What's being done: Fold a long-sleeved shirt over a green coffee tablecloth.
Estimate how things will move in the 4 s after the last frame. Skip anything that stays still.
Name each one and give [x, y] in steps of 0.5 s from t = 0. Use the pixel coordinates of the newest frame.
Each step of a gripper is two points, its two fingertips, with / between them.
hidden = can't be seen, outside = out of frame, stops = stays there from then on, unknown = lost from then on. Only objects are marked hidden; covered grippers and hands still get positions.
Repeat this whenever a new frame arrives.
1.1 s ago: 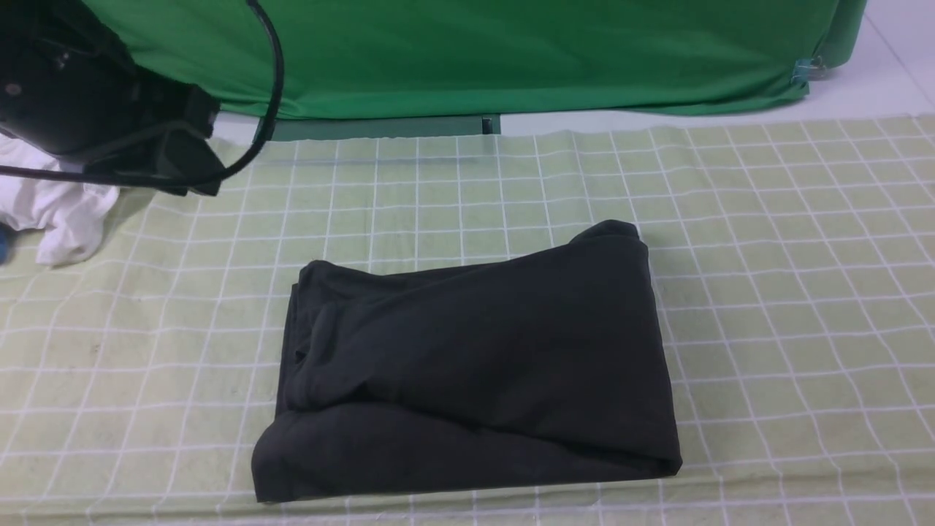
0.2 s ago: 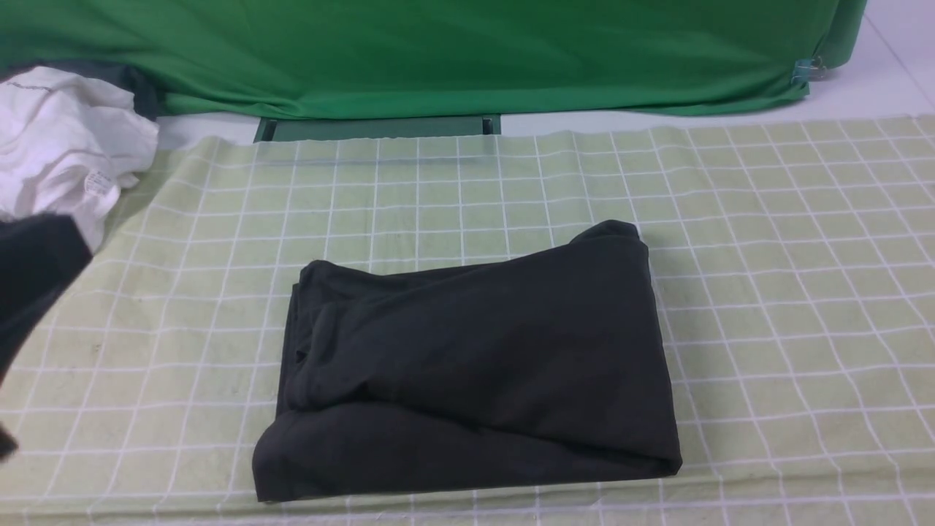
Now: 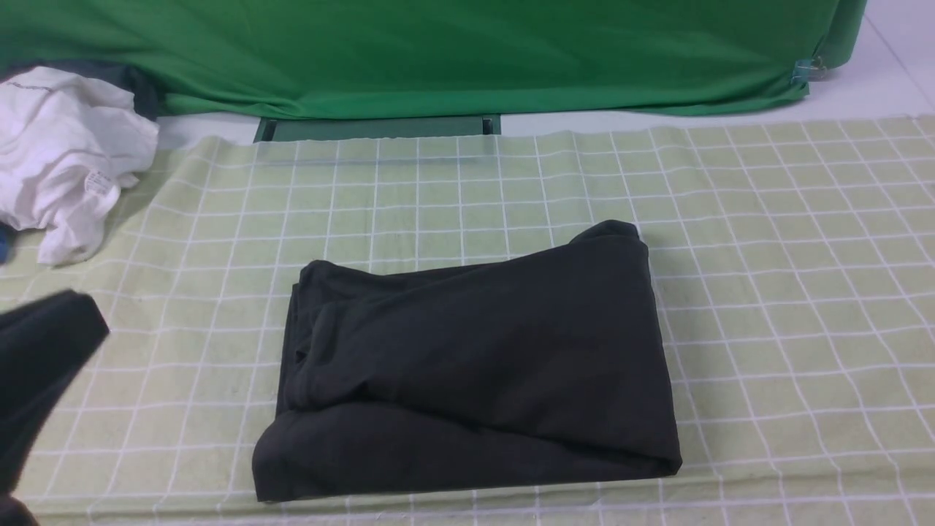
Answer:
robot's left gripper: [76, 312]/[79, 313] [52, 328]/[54, 330] outside [34, 419]/[36, 419] [52, 444]/[54, 444] stops

